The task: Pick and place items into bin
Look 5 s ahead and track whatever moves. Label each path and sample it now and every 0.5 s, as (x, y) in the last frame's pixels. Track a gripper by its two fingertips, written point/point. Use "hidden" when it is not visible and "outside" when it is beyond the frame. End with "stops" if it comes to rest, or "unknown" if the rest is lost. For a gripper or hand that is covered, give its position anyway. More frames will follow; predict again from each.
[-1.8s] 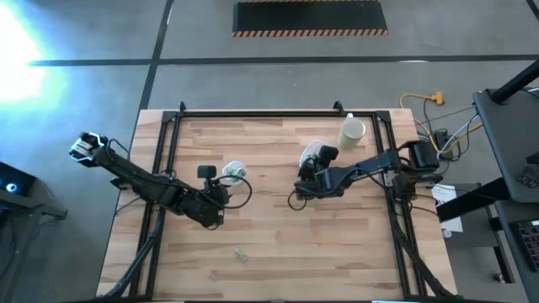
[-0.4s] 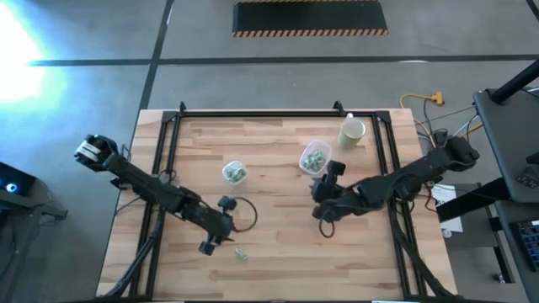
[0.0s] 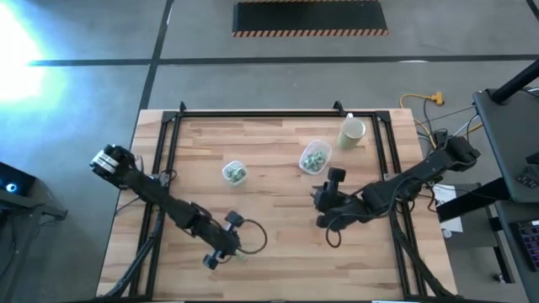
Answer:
small greenish metal bolt: (241, 254) (241, 254) hidden hidden hidden (237, 192) (233, 173) hidden hidden (236, 173) (236, 173)
robot's left gripper: (241, 247)/(238, 254) (243, 250)/(239, 257) (243, 253)/(240, 259) (244, 252)/(240, 258) (240, 253)/(240, 253) (239, 196)/(239, 197) (232, 171)/(232, 172) (234, 172)/(234, 173) (232, 168)/(232, 168) (232, 167)/(233, 170) (231, 160)/(234, 167)

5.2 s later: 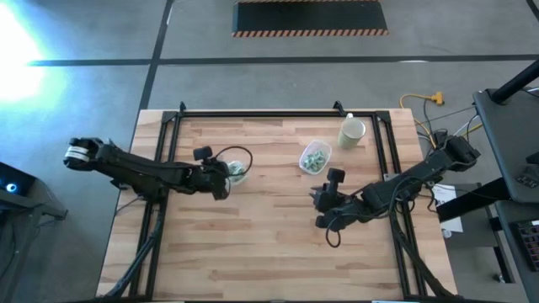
robot's left gripper: (225, 163)/(228, 170) (227, 169)/(229, 179) (209, 153)/(212, 163) (208, 144)/(212, 154) (203, 147)/(206, 157) (197, 150)/(200, 159) (197, 150)/(200, 159) stops
robot's right gripper: (311, 192)/(312, 188) (304, 193)/(305, 189) (319, 178)/(320, 174) (338, 171)/(339, 166) (348, 169)/(348, 164) (360, 178)/(360, 174) (367, 179)/(366, 174) (364, 185)/(363, 181) (359, 182)/(359, 178) (356, 177)/(355, 172) (350, 178)/(350, 174)

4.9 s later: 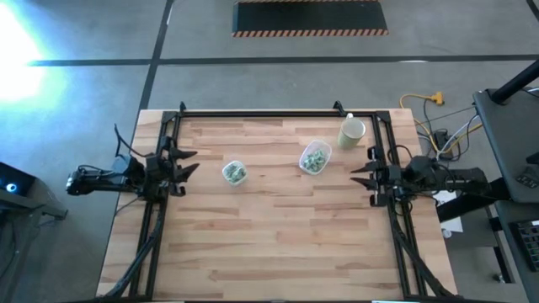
robot's left gripper: (199, 154)/(201, 163) (202, 157)/(204, 166) (205, 159)/(207, 168) (210, 164)/(211, 173) (212, 174)/(212, 184) stops
robot's right gripper: (350, 177)/(350, 173) (346, 177)/(346, 173) (342, 176)/(342, 172) (341, 178)/(341, 174) (341, 178)/(341, 174) (341, 179)/(341, 175) (339, 183)/(339, 179) (341, 178)/(341, 174) stops

